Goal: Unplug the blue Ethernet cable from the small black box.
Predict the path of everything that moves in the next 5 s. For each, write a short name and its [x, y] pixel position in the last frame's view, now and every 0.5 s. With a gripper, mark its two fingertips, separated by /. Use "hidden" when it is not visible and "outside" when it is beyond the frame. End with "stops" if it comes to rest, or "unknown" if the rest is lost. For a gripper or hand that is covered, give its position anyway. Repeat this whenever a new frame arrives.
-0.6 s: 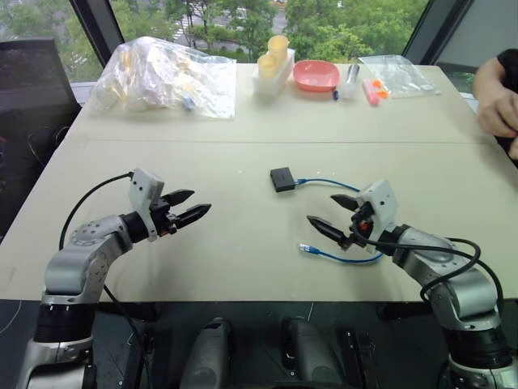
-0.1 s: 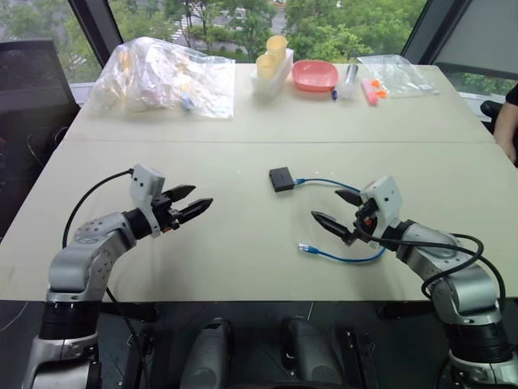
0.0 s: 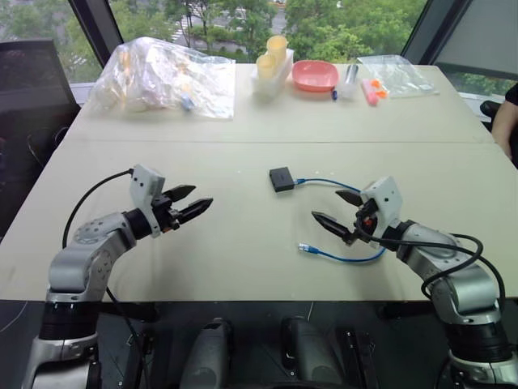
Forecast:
small black box: [282, 179] [282, 179] [282, 179] [278, 176] [273, 172] [273, 153] [276, 131] [278, 132] [270, 128] [261, 125] [262, 128]
blue Ethernet cable: [350, 222] [350, 222] [350, 222] [346, 221] [342, 220] [341, 212] [341, 203] [341, 203] [338, 197] [335, 191] [341, 192]
left gripper: [196, 186]/[213, 199] [202, 182]/[216, 198] [209, 177]/[220, 197] [209, 181]/[221, 199] [208, 179]/[221, 196] [216, 155]/[229, 167] [258, 124]/[269, 130] [270, 127]/[274, 133] [263, 126]/[266, 128] [256, 126]/[258, 123] [257, 128]/[259, 126]
right gripper: [334, 191]/[312, 211] [317, 174]/[299, 197] [300, 157]/[287, 182] [294, 168]/[288, 181] [287, 175]/[285, 178] [287, 165]/[288, 161] [291, 145]/[293, 140] [293, 147]/[295, 142] [285, 149]/[285, 142] [277, 149]/[276, 140] [277, 141]/[276, 131]

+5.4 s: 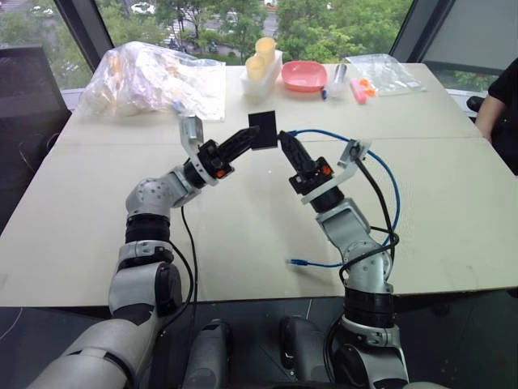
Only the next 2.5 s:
small black box: [263, 130] [271, 136] [280, 144] [290, 152] [302, 164] [308, 169]
blue Ethernet cable: [353, 194] [355, 204] [360, 217] [364, 227] stops
left gripper: [258, 130]/[260, 127] [266, 135]/[269, 135] [275, 142]/[281, 145] [284, 148]/[291, 153] [275, 152]/[293, 168] [258, 144]/[282, 165]
right gripper: [280, 135]/[281, 131] [299, 144]/[295, 144] [324, 156]/[312, 160] [338, 176]/[316, 188] [337, 186]/[310, 194] [338, 191]/[310, 199]

